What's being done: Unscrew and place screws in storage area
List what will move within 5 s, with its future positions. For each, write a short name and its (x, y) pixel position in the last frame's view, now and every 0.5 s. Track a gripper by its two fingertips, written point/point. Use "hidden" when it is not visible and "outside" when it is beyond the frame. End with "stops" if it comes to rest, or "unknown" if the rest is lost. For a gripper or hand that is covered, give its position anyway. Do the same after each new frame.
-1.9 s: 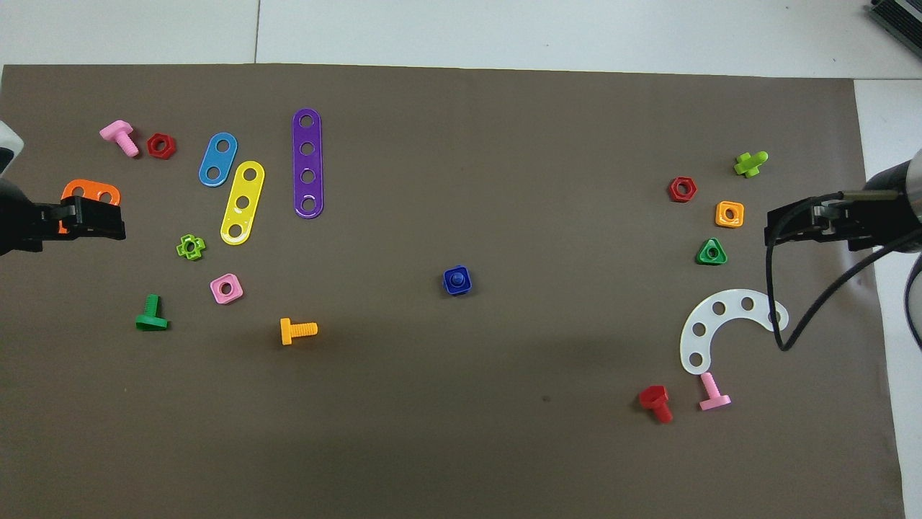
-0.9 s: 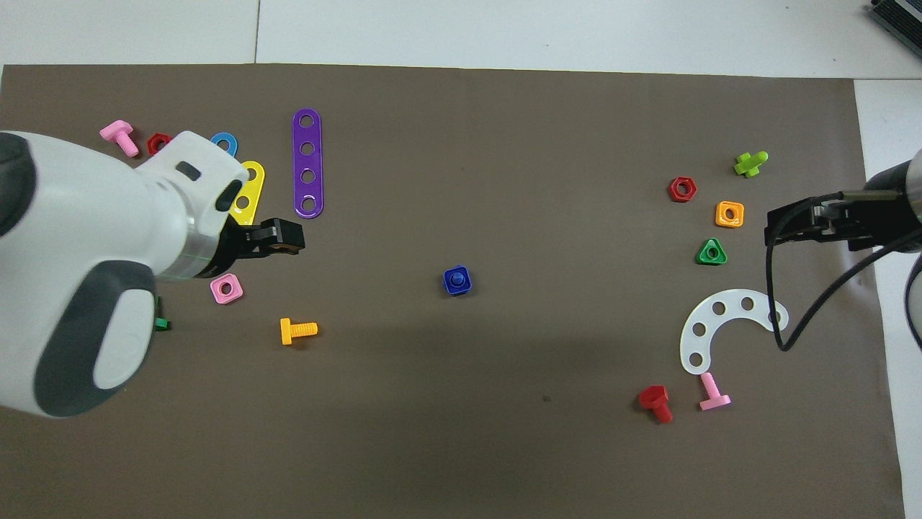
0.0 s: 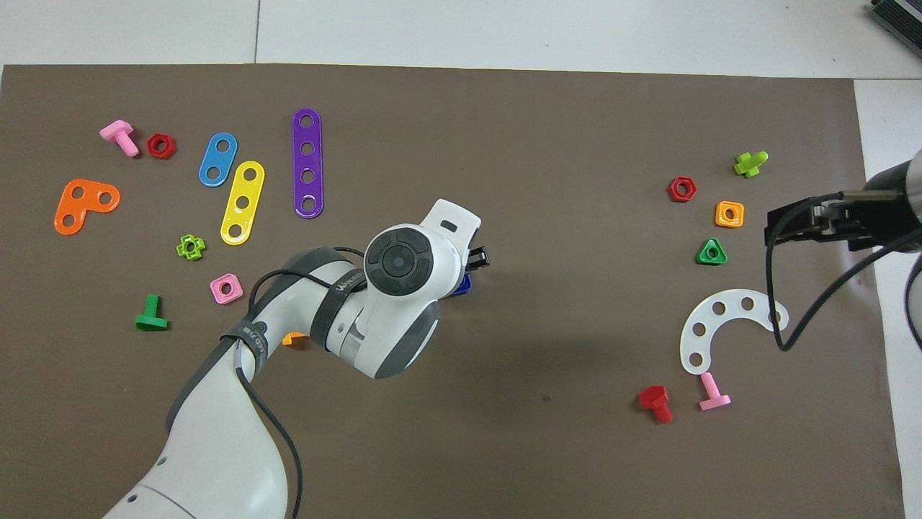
blue square nut: (457, 281) (457, 281) hidden hidden hidden (316, 219) (311, 239) (306, 262) stops
robot's left gripper: (472, 261)/(433, 274) (469, 263)/(434, 270) (474, 270)/(441, 276) (468, 272)/(443, 276) (452, 240)/(425, 247) (358, 206)/(330, 211) (317, 236)/(292, 236) (319, 256)/(291, 253) (303, 238)/(253, 234) (163, 229)/(103, 231) (87, 247)/(10, 259)
robot's right gripper: (852, 238)/(773, 234) (852, 238)/(773, 234) (852, 238)/(773, 234) (852, 238)/(773, 234) (852, 238)/(773, 234) (853, 238)/(774, 234) (796, 226)/(722, 227) (620, 240)/(555, 234) (511, 256)/(455, 249) (474, 264)/(426, 259) (480, 267)/(438, 263)

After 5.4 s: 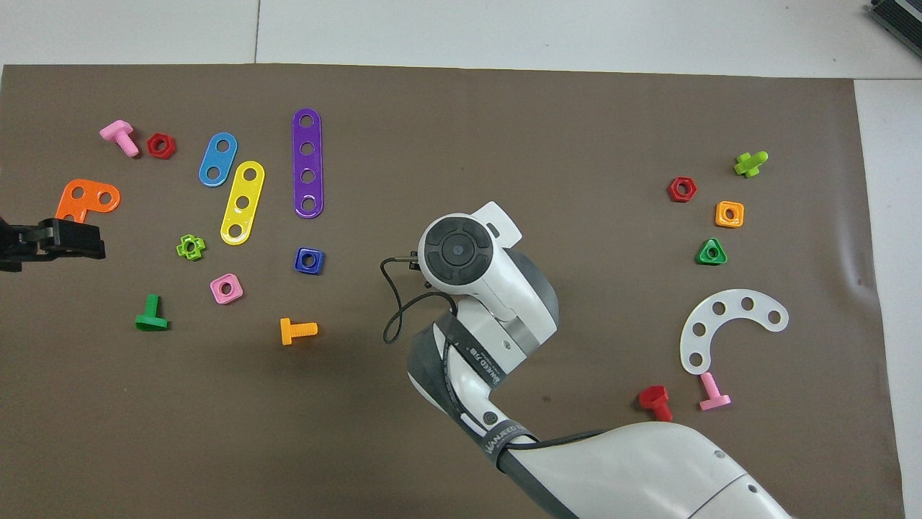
blue triangular-head screw: hidden hidden hidden (598, 242) (640, 248) (655, 250) stops
robot's left gripper: (95, 249)/(15, 262) (97, 249)/(17, 261) (116, 250)/(36, 261) (121, 253)/(43, 264) (118, 256)/(40, 268) (109, 256)/(31, 270) stops
robot's right gripper: (477, 267)/(442, 265) (464, 266)/(454, 265) (500, 248)/(490, 247) (605, 231)/(594, 229) (653, 235)/(642, 234) (672, 239)/(662, 237) (697, 229)/(653, 221) (772, 200)/(708, 189) (850, 203)/(771, 193) (852, 233)/(771, 224) (842, 244)/(763, 235)

